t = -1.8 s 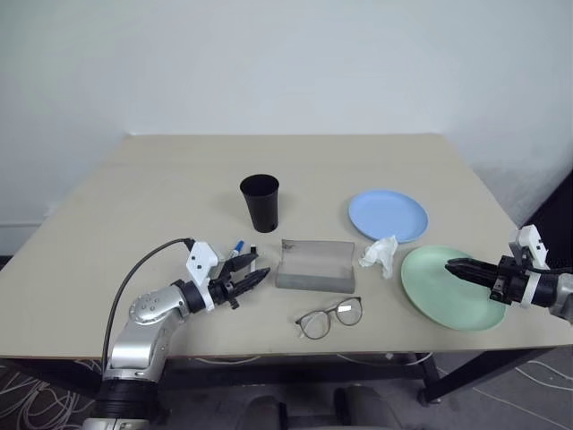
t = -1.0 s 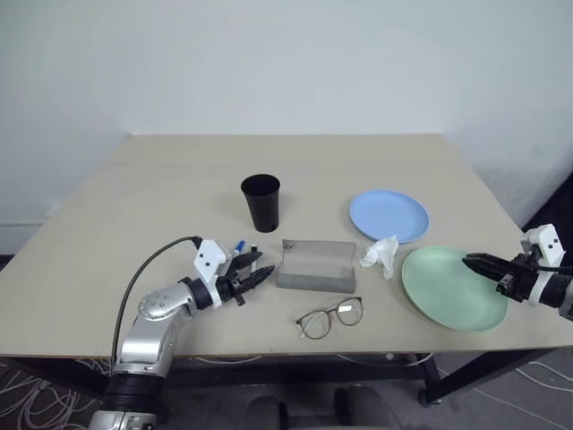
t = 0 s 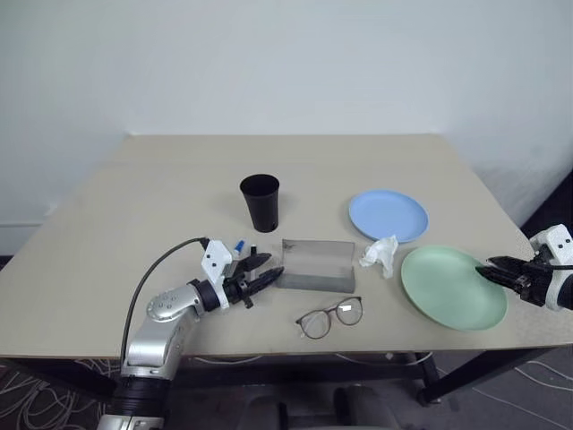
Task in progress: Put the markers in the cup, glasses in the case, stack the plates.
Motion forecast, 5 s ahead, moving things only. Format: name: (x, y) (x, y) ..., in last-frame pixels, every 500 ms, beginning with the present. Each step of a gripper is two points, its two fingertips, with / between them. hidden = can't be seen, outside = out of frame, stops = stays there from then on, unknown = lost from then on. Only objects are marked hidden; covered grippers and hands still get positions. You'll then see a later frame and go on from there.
green plate: (454, 288) (454, 288) (454, 288) (455, 288) (455, 282) (461, 263) (448, 224) (405, 199) (396, 208) (390, 214) (390, 214)
left gripper: (272, 254)/(284, 268) (305, 258)/(317, 274) (309, 257)/(320, 273) (307, 258)/(318, 274) (306, 257)/(317, 273) (309, 256)/(320, 273) (311, 251)/(322, 268) (319, 244)/(329, 261) (318, 244)/(328, 261) (313, 243)/(324, 259) (307, 240)/(317, 256)
right gripper: (488, 259)/(475, 268) (491, 269)/(484, 272) (483, 278)/(480, 280) (489, 274)/(486, 277) (491, 264)/(488, 267) (501, 241)/(498, 244) (490, 203)/(487, 205) (446, 183)/(443, 185) (439, 183)/(435, 187) (427, 195)/(421, 201) (414, 218)/(402, 229)

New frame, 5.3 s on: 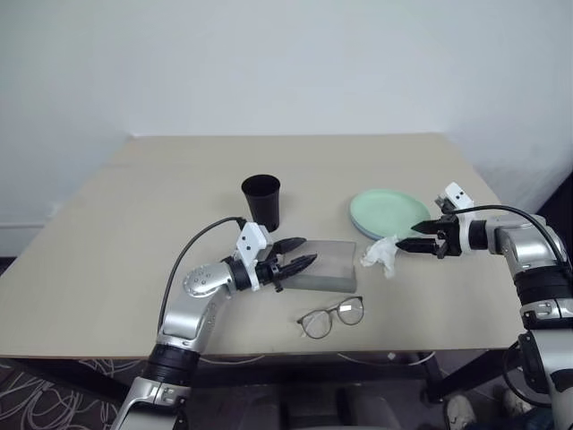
crumpled white tissue: (381, 254) (382, 255) (384, 251) (386, 240) (398, 203) (404, 211) stops
left gripper: (306, 239)/(317, 255) (308, 240)/(318, 256) (309, 241)/(319, 257) (310, 242)/(320, 259) (310, 243)/(321, 259) (310, 244)/(321, 260) (312, 250)/(322, 267) (321, 268)/(327, 286) (329, 290)/(331, 308) (335, 301)/(336, 317) (338, 307)/(338, 318)
right gripper: (411, 228)/(395, 245) (400, 236)/(386, 250) (395, 237)/(384, 248) (399, 226)/(393, 231) (409, 190)/(404, 193) (408, 193)/(398, 202) (404, 209)/(389, 233) (392, 244)/(385, 273) (388, 246)/(381, 275) stops

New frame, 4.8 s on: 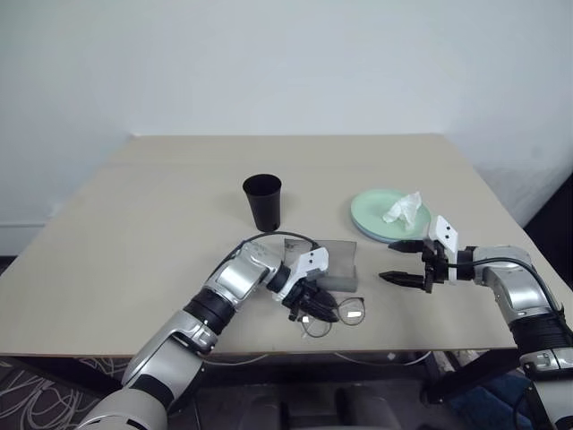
eyeglasses: (333, 316) (335, 311) (337, 311) (338, 312) (338, 312) (339, 311) (344, 288) (334, 259) (325, 256) (321, 272) (320, 275)
left gripper: (338, 307)/(338, 321) (339, 305)/(338, 313) (338, 279)/(337, 285) (339, 277)/(337, 290) (341, 293)/(338, 311) (342, 301)/(340, 311) (345, 283)/(343, 289) (335, 256)/(333, 261) (328, 254)/(326, 258) (323, 268)/(321, 272) (325, 265)/(322, 275)
right gripper: (388, 245)/(379, 275) (390, 242)/(380, 271) (396, 238)/(385, 266) (397, 238)/(387, 265) (396, 239)/(385, 266) (395, 240)/(384, 267) (397, 239)/(385, 265) (394, 238)/(383, 265) (391, 240)/(381, 269) stops

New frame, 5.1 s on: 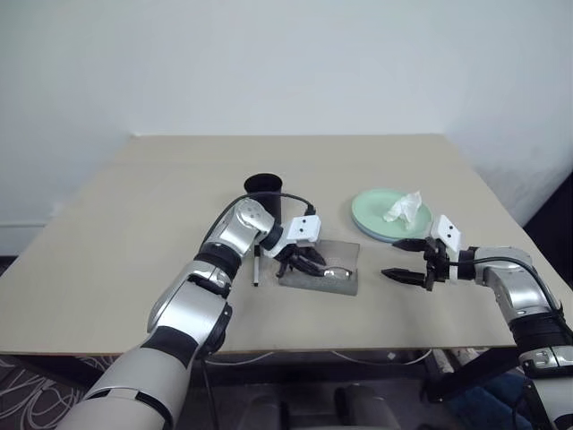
gray glasses case: (320, 267) (320, 267) (319, 269) (318, 275) (317, 279) stops
left gripper: (326, 263)/(322, 275) (333, 217)/(333, 226) (320, 231)/(320, 236) (319, 250)/(318, 255) (307, 252)/(307, 256) (286, 223)/(288, 227) (264, 232)/(271, 234) (257, 244)/(276, 246) (253, 246)/(277, 251) (251, 251)/(272, 254) (253, 257)/(263, 258)

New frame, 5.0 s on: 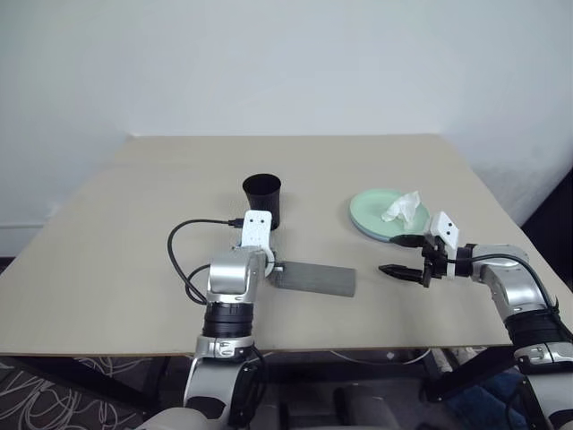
black-capped marker: hidden hidden (297, 194) (262, 151) (264, 158) hidden (269, 204) stops
blue-capped marker: hidden hidden hidden (230, 263) (230, 263) (230, 263) (230, 263) (230, 263) (232, 264) (235, 264) (265, 249)
left gripper: (253, 257)/(263, 258) (262, 244)/(269, 245) (304, 183)/(310, 186) (262, 141)/(270, 143) (263, 145)/(272, 149) (259, 147)/(278, 156) (248, 134)/(273, 143) (212, 158)/(238, 163) (220, 205)/(239, 211) (233, 247)/(243, 252) (267, 245)/(274, 250)
right gripper: (389, 238)/(378, 267) (389, 238)/(378, 267) (389, 234)/(377, 262) (388, 233)/(376, 262) (383, 232)/(373, 260) (378, 232)/(369, 258) (379, 231)/(369, 256) (380, 227)/(371, 252) stops

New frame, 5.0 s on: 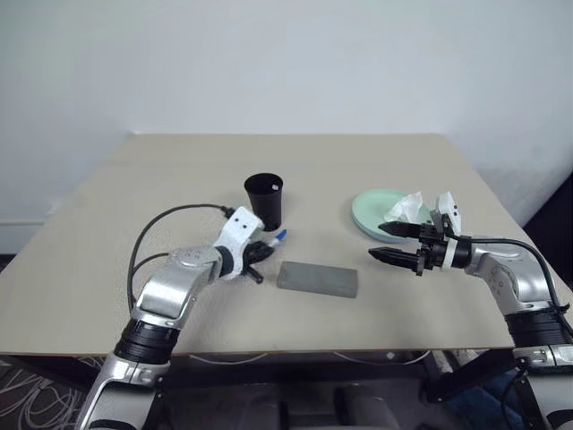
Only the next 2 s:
blue-capped marker: (265, 249) (256, 133) (259, 134) (269, 184) (267, 200)
left gripper: (267, 245)/(274, 250) (253, 130)/(263, 133) (256, 130)/(266, 133) (249, 133)/(273, 141) (246, 127)/(274, 136)

